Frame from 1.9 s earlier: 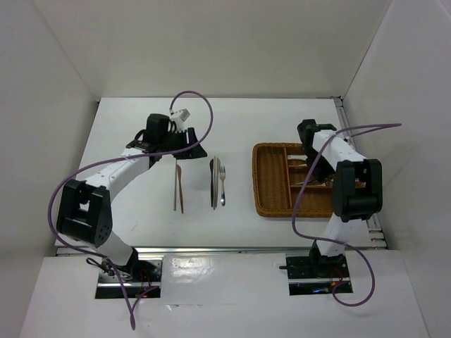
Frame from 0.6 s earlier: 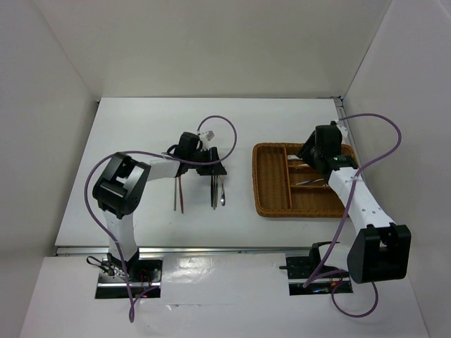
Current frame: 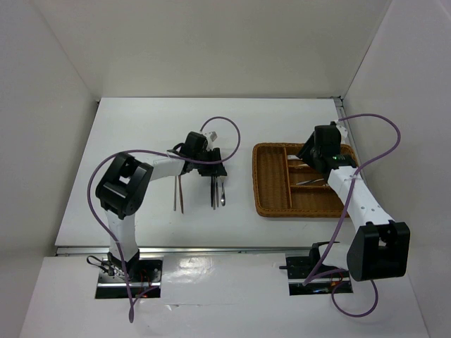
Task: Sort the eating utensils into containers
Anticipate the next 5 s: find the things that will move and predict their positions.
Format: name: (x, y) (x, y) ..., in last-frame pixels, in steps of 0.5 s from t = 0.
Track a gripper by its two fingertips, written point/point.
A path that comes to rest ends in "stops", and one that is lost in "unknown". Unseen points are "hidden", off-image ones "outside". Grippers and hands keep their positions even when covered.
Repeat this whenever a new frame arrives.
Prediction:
silver fork: (223, 186) (223, 186) (226, 185) (233, 178) (242, 167) (247, 163) (260, 161) (299, 168) (318, 176) (312, 182) (312, 182)
robot's left gripper: (218, 175)/(226, 174) (221, 181)/(229, 181) (227, 185)/(228, 185) (227, 185)/(228, 185) (244, 161)/(245, 160) (247, 162)/(248, 162) (244, 162)/(249, 161) (203, 152)/(212, 149) (192, 154)/(201, 150) (191, 154)/(199, 151) (195, 169)/(204, 166)
robot's right gripper: (300, 153)/(309, 159) (301, 153)/(309, 159) (299, 153)/(307, 159) (275, 164)/(283, 166) (244, 178)/(253, 178) (240, 177)/(250, 176) (251, 171)/(251, 171) (307, 175)/(307, 175) (314, 177)/(314, 177) (306, 171)/(309, 179) (300, 150)/(304, 158)

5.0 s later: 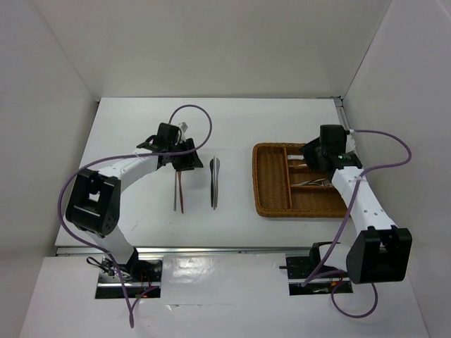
copper knife: (180, 189) (180, 189) (180, 189) (180, 189) (180, 189) (182, 189) (183, 188) (190, 179) (200, 165) (204, 166) (213, 167)
robot's left gripper: (194, 168)/(203, 166) (190, 172)/(199, 170) (177, 180)/(187, 178) (175, 185)/(184, 183) (177, 187)/(184, 185) (181, 184)/(183, 184) (183, 185)/(185, 185) (188, 183)/(189, 182) (199, 159)/(200, 159) (202, 162)/(204, 161) (206, 165)/(208, 165)
robot's right gripper: (300, 150)/(305, 158) (296, 154)/(301, 161) (294, 157)/(299, 164) (294, 157)/(299, 164) (294, 159)/(299, 166) (294, 160)/(299, 166) (291, 163)/(295, 168) (253, 166)/(259, 168) (220, 179)/(231, 178) (205, 180)/(216, 177) (207, 174)/(207, 174)

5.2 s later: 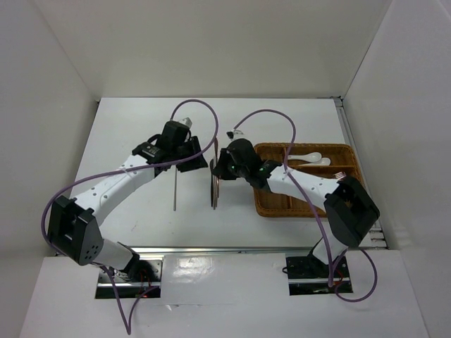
copper knife: (217, 168) (274, 177) (309, 186) (317, 197) (316, 205) stops
robot's left gripper: (198, 167)/(206, 164) (177, 157)/(188, 153) (177, 157)/(189, 154) (178, 160)/(190, 157) (180, 164)/(191, 161) (189, 175)/(199, 173) (201, 172)/(211, 172) (204, 180)/(213, 180) (206, 178)/(213, 178) (207, 178)/(208, 178) (211, 172)/(212, 172)
robot's right gripper: (214, 172)/(214, 172) (275, 178)/(275, 179) (316, 188)/(316, 188) (318, 197)/(319, 198) (319, 193)/(320, 200) (299, 172)/(304, 179) (279, 174)/(285, 179) (282, 171)/(288, 177) (285, 172)/(291, 178) (283, 172)/(290, 177) (248, 168)/(255, 169)

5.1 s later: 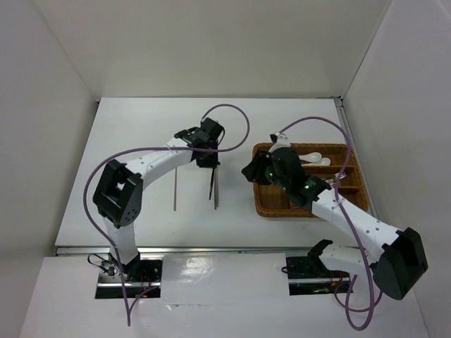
black knife: (213, 175) (222, 161) (225, 161) (253, 167) (303, 180) (318, 198) (316, 204) stops
robot's left gripper: (213, 167)/(214, 167) (221, 156)/(222, 156) (226, 155)/(227, 155) (220, 155)/(226, 154) (194, 149)/(204, 147) (195, 152)/(205, 150) (197, 154)/(206, 153) (206, 172)/(215, 172) (215, 184)/(220, 184) (217, 186)/(222, 185) (213, 180)/(218, 180)
robot's right gripper: (243, 170)/(250, 171) (224, 173)/(236, 172) (220, 174)/(230, 173) (233, 167)/(234, 167) (294, 182)/(294, 182) (317, 196)/(317, 197) (314, 191)/(318, 203) (288, 169)/(298, 180) (281, 167)/(292, 177) stops

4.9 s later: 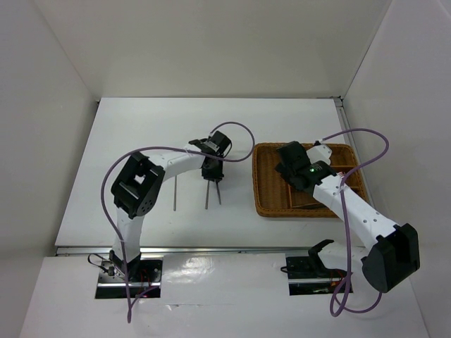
silver knife: (216, 180) (217, 180) (225, 175) (234, 168) (244, 163) (260, 166) (302, 180) (317, 194) (316, 202) stops
robot's left gripper: (213, 180)/(218, 181) (216, 179)/(218, 180) (218, 179)/(220, 179) (234, 165)/(236, 165) (241, 165)/(243, 165) (239, 167)/(242, 167) (204, 156)/(214, 153) (201, 164)/(212, 162) (197, 175)/(207, 173) (198, 184)/(208, 184) (202, 185)/(211, 186)
robot's right gripper: (282, 168)/(294, 178) (280, 172)/(292, 182) (267, 169)/(280, 175) (241, 179)/(253, 180) (234, 178)/(246, 179) (240, 174)/(240, 174) (296, 181)/(297, 182) (317, 197)/(317, 197) (313, 185)/(318, 197) (287, 166)/(296, 175) (284, 167)/(293, 175)

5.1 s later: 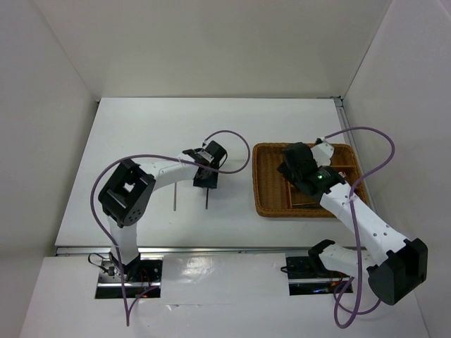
metal chopstick: (209, 182) (210, 181) (221, 172) (234, 160) (237, 155) (263, 148) (290, 155) (279, 164) (273, 179) stops
robot's left gripper: (202, 186)/(211, 187) (210, 183)/(211, 183) (221, 178)/(222, 178) (234, 163)/(235, 163) (237, 161)/(238, 160) (221, 158)/(231, 156) (171, 164)/(181, 161) (167, 172)/(177, 170) (167, 176)/(177, 174) (171, 184)/(180, 183) (174, 181)/(176, 181)
robot's right gripper: (283, 166)/(293, 174) (279, 162)/(289, 169) (264, 170)/(276, 174) (236, 177)/(253, 178) (233, 182)/(240, 182) (253, 176)/(253, 176) (281, 180)/(281, 180) (276, 188)/(277, 188) (270, 181)/(283, 183) (270, 171)/(283, 173) (269, 171)/(282, 173)

